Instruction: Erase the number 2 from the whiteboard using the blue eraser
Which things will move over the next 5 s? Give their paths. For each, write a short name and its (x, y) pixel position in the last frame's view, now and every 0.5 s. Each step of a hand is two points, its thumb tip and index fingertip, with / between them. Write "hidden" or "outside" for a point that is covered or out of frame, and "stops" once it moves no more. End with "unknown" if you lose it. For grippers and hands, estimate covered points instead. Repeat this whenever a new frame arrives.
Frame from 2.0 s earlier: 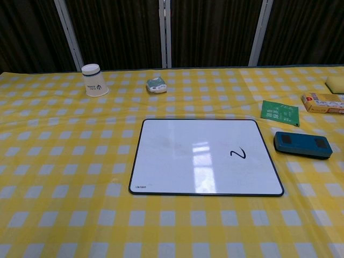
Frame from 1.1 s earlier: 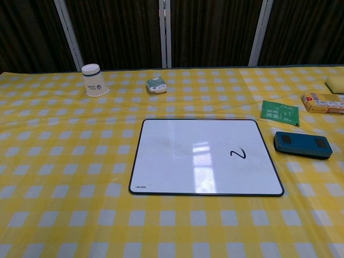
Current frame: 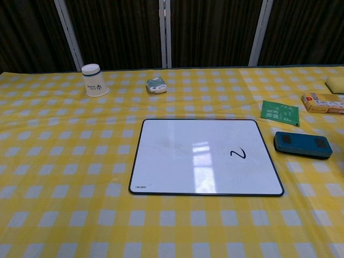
blue whiteboard eraser: (303, 145) (303, 145) (303, 145) (303, 145) (303, 145) (303, 145) (302, 143) (289, 128) (254, 121) (215, 132) (201, 140)
five-fingered robot hand: outside (340, 148)/(320, 114) (319, 149)/(302, 123) (301, 150)/(287, 121) (295, 150)/(287, 123) (292, 152)/(284, 125) (287, 150)/(282, 129) (274, 132)/(273, 111) (238, 124)/(240, 101) (200, 135)/(203, 113) (185, 143)/(189, 122)

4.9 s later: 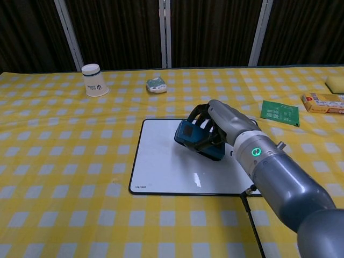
blue whiteboard eraser: (199, 140) (205, 141) (238, 140) (214, 144) (202, 141) (236, 137) (241, 134) (281, 117) (293, 133) (294, 141) (292, 143)
five-fingered robot hand: (184, 142)/(188, 121) (190, 144)/(193, 123) (223, 143)/(226, 122) (198, 149)/(202, 127) (186, 145)/(189, 125) (220, 141)/(223, 120) (225, 138)/(227, 117) (266, 124)/(264, 99) (278, 141)/(272, 116) (296, 150)/(282, 110) outside

